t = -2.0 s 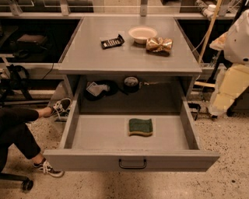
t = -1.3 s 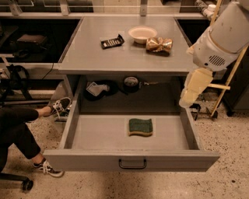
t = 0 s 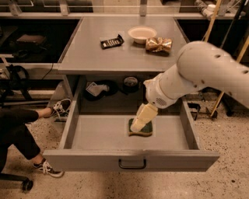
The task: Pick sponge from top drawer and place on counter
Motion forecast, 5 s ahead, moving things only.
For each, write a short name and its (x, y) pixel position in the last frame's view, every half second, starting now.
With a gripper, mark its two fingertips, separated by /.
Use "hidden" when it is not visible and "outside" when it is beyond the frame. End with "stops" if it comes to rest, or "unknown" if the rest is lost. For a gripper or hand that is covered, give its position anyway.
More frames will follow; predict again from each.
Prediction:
robot gripper: (134, 130)/(144, 82) (116, 121)/(129, 78) (109, 115)/(123, 74) (122, 118)/(136, 75) (130, 119)/(143, 76) (135, 122)/(145, 78) (137, 127)/(143, 86) (137, 136)/(146, 96) (138, 146)/(148, 106) (136, 145)/(146, 105) (134, 144)/(145, 104)

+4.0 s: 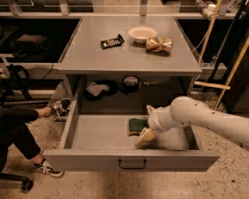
green and yellow sponge: (140, 127) (140, 127) (140, 127) (140, 127) (140, 126) (140, 124) (140, 126) (146, 127) (152, 125) (155, 119) (158, 92)
robot gripper: (138, 146)/(148, 106) (136, 145)/(146, 105) (134, 144)/(145, 104) (132, 141)/(142, 106) (131, 134)/(138, 111) (131, 130)/(136, 115) (130, 131)/(136, 116) (136, 134)/(145, 118) (143, 131)/(153, 115) (146, 126)/(156, 109) (148, 100)/(158, 81)

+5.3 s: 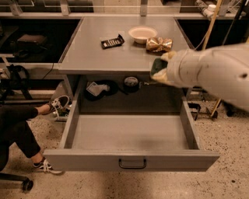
green and yellow sponge: (162, 69) (162, 56) (162, 49) (159, 48) (150, 50) (141, 53) (138, 50) (137, 50) (137, 52) (137, 58) (137, 58)
robot gripper: (153, 77)/(162, 57) (154, 65)/(161, 43) (154, 59)/(161, 37) (151, 55)/(154, 37) (143, 57)/(142, 40) (136, 60)/(132, 43) (133, 57)/(130, 40) (132, 58)/(129, 40) (133, 60)/(129, 39) (136, 66)/(127, 30) (141, 60)/(133, 18)

